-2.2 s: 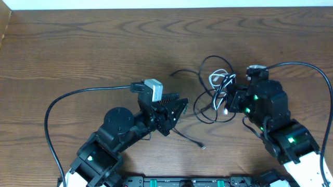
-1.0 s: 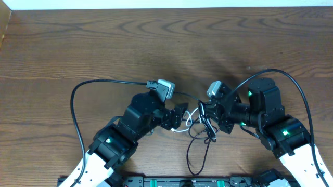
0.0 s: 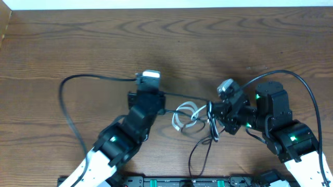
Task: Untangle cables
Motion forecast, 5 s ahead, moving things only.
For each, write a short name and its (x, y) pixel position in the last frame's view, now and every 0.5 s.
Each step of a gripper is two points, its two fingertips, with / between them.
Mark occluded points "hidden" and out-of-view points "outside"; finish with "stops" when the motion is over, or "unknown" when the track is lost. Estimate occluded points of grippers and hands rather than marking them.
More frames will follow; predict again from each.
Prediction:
black cable: (204, 123) (202, 112) (193, 109) (179, 118) (177, 123) (178, 124) (182, 125) (180, 123) (183, 125) (187, 121) (187, 121)
white cable: (194, 116) (210, 107) (213, 104) (201, 108) stops
robot's left gripper: (152, 80)/(154, 81) (104, 80)/(106, 79) (74, 90)/(76, 89) (78, 87)/(80, 86) (72, 87)/(74, 85) (86, 95)/(114, 83) (122, 119)/(143, 106) (119, 107)/(141, 96) (144, 131)/(165, 126) (146, 122)/(166, 115) (152, 115)/(178, 115)
robot's right gripper: (212, 106)/(212, 106) (240, 93)/(240, 93) (243, 95)/(244, 95) (252, 99)/(256, 100) (255, 94)/(282, 106) (227, 101)/(244, 108) (219, 101)/(240, 108) (222, 101)/(245, 110) stops

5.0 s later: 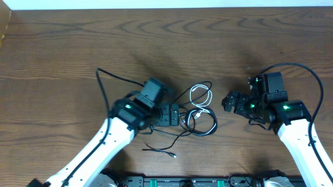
black cable: (187, 121) (186, 121) (185, 121) (185, 117) (188, 111) (197, 104) (200, 104) (200, 109) (199, 114) stops
white cable: (201, 109) (201, 109) (202, 109) (204, 107) (208, 102) (216, 97) (218, 97) (217, 102) (215, 106) stops
robot's left gripper: (152, 115)/(178, 115) (164, 125)/(188, 127) (179, 121)/(188, 120) (188, 116)/(189, 115) (199, 97)/(200, 97) (216, 86)/(217, 86) (212, 67)/(213, 67) (198, 93)/(207, 91) (185, 112)/(196, 111) (177, 115)/(185, 111) (178, 116)/(185, 111)
robot's right gripper: (223, 102)/(246, 110) (228, 103)/(250, 113) (228, 105)/(251, 115) (228, 106)/(251, 116) (228, 106)/(251, 116) (228, 106)/(251, 117) (230, 105)/(253, 115) (231, 103)/(253, 114) (262, 105)/(284, 121) stops

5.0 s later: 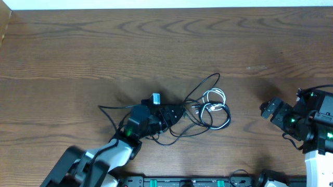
black cable: (199, 115) (199, 115) (201, 111) (202, 111) (199, 110) (198, 110) (198, 110) (197, 110) (196, 109) stops
robot's left gripper: (178, 116)/(185, 111) (192, 111)/(198, 106) (206, 104)/(206, 104) (211, 100)/(211, 99) (203, 92)/(203, 91) (203, 94)/(203, 94) (203, 94)/(203, 94) (203, 95)/(203, 95) (203, 93)/(203, 93) stops
robot's right gripper: (263, 105)/(285, 121) (263, 105)/(285, 121) (263, 105)/(285, 121) (261, 108)/(283, 123) (238, 107)/(248, 111) (230, 108)/(235, 109) (219, 108)/(224, 108) (209, 108)/(214, 109) (197, 100)/(202, 104) (204, 97)/(204, 97) (206, 95)/(206, 95)

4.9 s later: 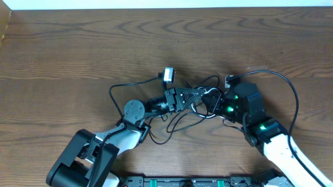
black cable: (191, 109) (206, 101) (207, 100) (206, 104) (202, 109) (195, 117) (194, 118) (194, 118) (194, 118) (195, 117) (194, 112)
white cable: (212, 104) (227, 100) (224, 102) (224, 114) (223, 118) (219, 126) (221, 128) (223, 128) (223, 128) (225, 128) (221, 124)
robot's left gripper: (203, 93)/(203, 93) (203, 94)/(203, 94) (202, 104)/(202, 104) (196, 103)/(203, 103) (188, 95)/(196, 94) (177, 86)/(186, 84) (177, 94)/(186, 89) stops
robot's right gripper: (203, 97)/(203, 97) (221, 89)/(221, 89) (215, 92)/(215, 92) (213, 102)/(213, 102) (213, 109)/(213, 109) (211, 127)/(211, 127) (207, 121)/(221, 121) (224, 120)/(240, 124) (231, 122)/(238, 124) (230, 114)/(237, 115) (223, 113)/(223, 113)

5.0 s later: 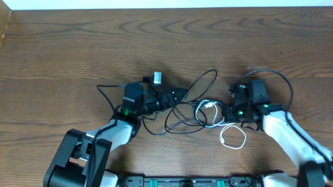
black cable: (194, 112) (199, 96) (203, 94) (204, 89) (205, 89) (203, 90) (196, 95) (189, 103) (179, 98) (138, 107) (108, 114)
white cable: (221, 124) (214, 103) (217, 105) (214, 100) (215, 98) (214, 98) (208, 105) (199, 111) (196, 110) (164, 109) (138, 107)
robot's left gripper: (178, 96)/(187, 92) (181, 91)/(184, 98) (183, 100)/(183, 108) (182, 99)/(184, 101) (171, 106)/(182, 98) (135, 106)/(155, 99) (131, 108)/(153, 105) (147, 102)/(166, 99) (120, 95)/(136, 88) (62, 109)/(75, 93) (78, 99)/(81, 96)
robot's right gripper: (223, 113)/(223, 113) (229, 93)/(229, 93) (232, 91)/(232, 91) (233, 86)/(233, 86) (236, 84)/(236, 84) (235, 85)/(235, 85) (227, 91)/(227, 91) (221, 98)/(221, 98) (220, 102)/(220, 102) (238, 87)/(238, 87) (242, 91)/(243, 91)

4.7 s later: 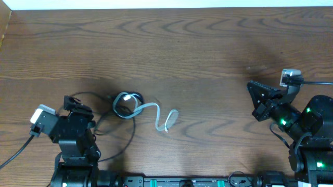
black cable: (114, 114) (104, 114) (104, 114) (104, 114) (106, 112) (130, 91) (135, 88) (120, 88) (133, 87) (135, 88) (138, 89)
white cable: (144, 109) (134, 105) (134, 105) (134, 105) (136, 104) (150, 101) (152, 106) (140, 98) (153, 103) (157, 103) (163, 104)
robot's left gripper: (60, 110)/(70, 96) (78, 105)/(91, 92) (106, 112)/(115, 97) (116, 115)/(119, 104) (119, 107)/(119, 106) (133, 91)/(134, 90) (136, 93)/(136, 93) (124, 91)/(125, 90) (138, 95)/(138, 94) (144, 97)/(145, 97) (152, 101)/(153, 100)
robot's right gripper: (248, 85)/(248, 85) (228, 94)/(230, 94) (208, 92)/(211, 91) (209, 94)/(211, 94) (210, 95)/(210, 95) (208, 96)/(210, 96) (198, 100)/(200, 97) (170, 100)/(174, 98) (160, 96)/(165, 96) (156, 89)/(161, 93) (164, 82)/(165, 83)

